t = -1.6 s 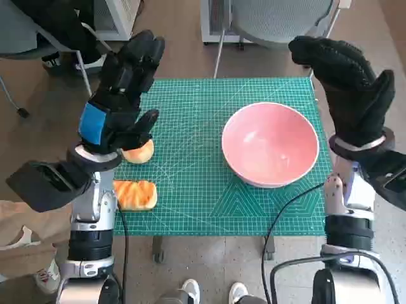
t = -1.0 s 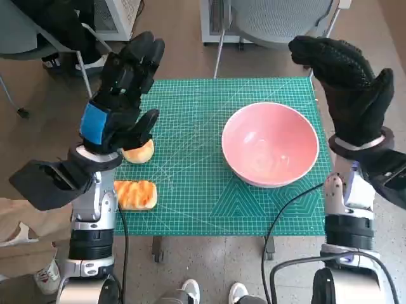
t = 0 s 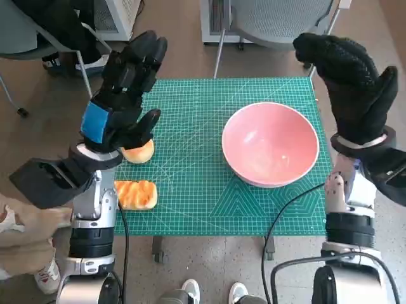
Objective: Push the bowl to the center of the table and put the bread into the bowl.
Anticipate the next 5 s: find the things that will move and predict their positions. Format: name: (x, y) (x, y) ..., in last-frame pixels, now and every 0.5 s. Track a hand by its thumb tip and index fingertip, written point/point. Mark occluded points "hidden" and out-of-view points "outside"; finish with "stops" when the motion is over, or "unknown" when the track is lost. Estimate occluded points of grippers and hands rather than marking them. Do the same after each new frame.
left robot hand: (157, 112)/(163, 40) (156, 112)/(162, 38) (156, 112)/(161, 37) (154, 114)/(159, 39) (152, 117)/(157, 42) (149, 119)/(153, 44) (146, 120)/(149, 46) (143, 120)/(146, 47) (140, 121)/(143, 49) (137, 123)/(140, 51) (134, 124)/(138, 53)
right robot hand: (393, 68)/(297, 42) (397, 63)/(321, 41) (401, 58)/(344, 40) (396, 60)/(348, 45) (389, 62)/(343, 51) (384, 72)/(342, 65) (380, 84)/(342, 81) (379, 92)/(344, 91) (378, 99)/(344, 98) (371, 102)/(338, 102) (360, 104)/(329, 104)

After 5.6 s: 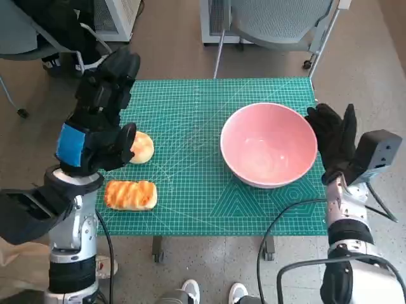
pink bowl: (268, 145) (259, 146) (251, 149) (242, 152) (233, 155) (225, 158) (221, 160) (216, 162) stops
left robot hand: (132, 125)/(136, 56) (127, 127)/(129, 59) (126, 130)/(125, 63) (123, 134)/(121, 66) (120, 138)/(117, 70) (117, 141)/(112, 73) (112, 144)/(105, 76) (108, 146)/(98, 79) (107, 145)/(98, 78) (111, 139)/(101, 71) (117, 134)/(109, 62)
right robot hand: (351, 106)/(320, 106) (339, 106)/(308, 106) (326, 103)/(297, 105) (314, 99)/(285, 101) (302, 96)/(273, 98) (290, 92)/(261, 95) (283, 90)/(255, 94) (277, 89)/(249, 93) (286, 76)/(255, 79) (317, 52)/(273, 48) (349, 42)/(279, 28)

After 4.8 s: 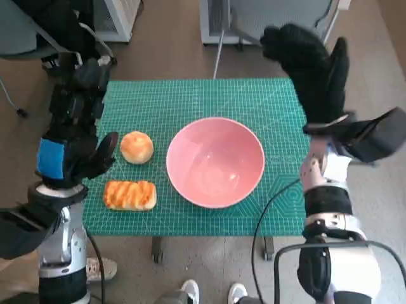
left robot hand: (114, 135)/(105, 63) (120, 132)/(114, 60) (125, 131)/(115, 57) (123, 162)/(124, 91) (123, 184)/(132, 118) (124, 194)/(137, 135) (125, 203)/(142, 152) (128, 208)/(146, 160) (131, 210)/(149, 163) (133, 210)/(148, 165) (132, 209)/(147, 170)
right robot hand: (342, 40)/(284, 28) (360, 45)/(272, 29) (364, 55)/(270, 39) (363, 60)/(269, 42) (364, 60)/(270, 42) (366, 59)/(270, 42) (368, 57)/(271, 42) stops

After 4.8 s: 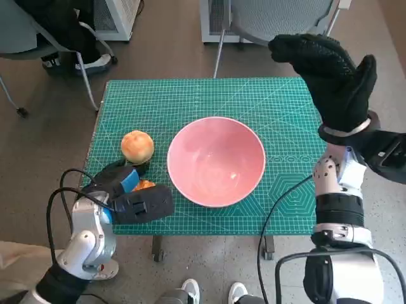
long ridged bread: (131, 195) (129, 192) (127, 188) (123, 179) (124, 162) (161, 143) (209, 139) (230, 145) (230, 149) hidden hidden
left robot hand: (133, 210)/(147, 168) (131, 207)/(146, 171) (129, 204)/(145, 171) (126, 196)/(145, 160) (130, 181)/(150, 140) (165, 164)/(189, 122) (207, 159)/(236, 121) (226, 164)/(255, 128) (227, 166)/(254, 131) (227, 167)/(253, 124) (224, 164)/(250, 114)
right robot hand: (370, 58)/(272, 43) (371, 59)/(273, 44) (371, 60)/(273, 46) (371, 60)/(272, 46) (369, 60)/(271, 47) (368, 62)/(270, 48) (374, 63)/(274, 48) (379, 68)/(278, 51) stops

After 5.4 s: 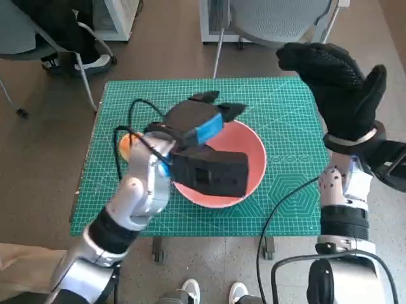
left robot hand: (219, 158)/(245, 106) (183, 143)/(205, 80) (151, 136)/(168, 68) (132, 153)/(147, 88) (127, 160)/(144, 102) (131, 159)/(143, 116) (136, 160)/(147, 121) (139, 159)/(152, 123) (139, 159)/(153, 127) stops

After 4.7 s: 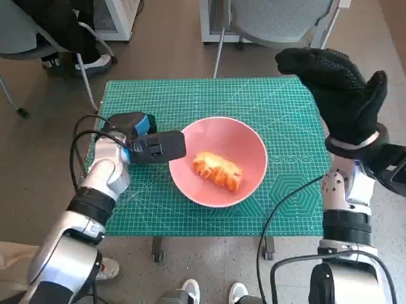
round bread bun: hidden hidden hidden hidden (138, 125) (144, 125) (162, 128) (190, 137) (208, 149) (211, 159) (212, 166)
left robot hand: (140, 158)/(154, 131) (138, 155)/(152, 129) (136, 153)/(151, 127) (139, 150)/(154, 122) (143, 145)/(159, 114) (150, 143)/(167, 112) (166, 145)/(186, 116) (193, 154)/(215, 127) (211, 166)/(235, 141) (213, 173)/(237, 152) (214, 178)/(239, 156)

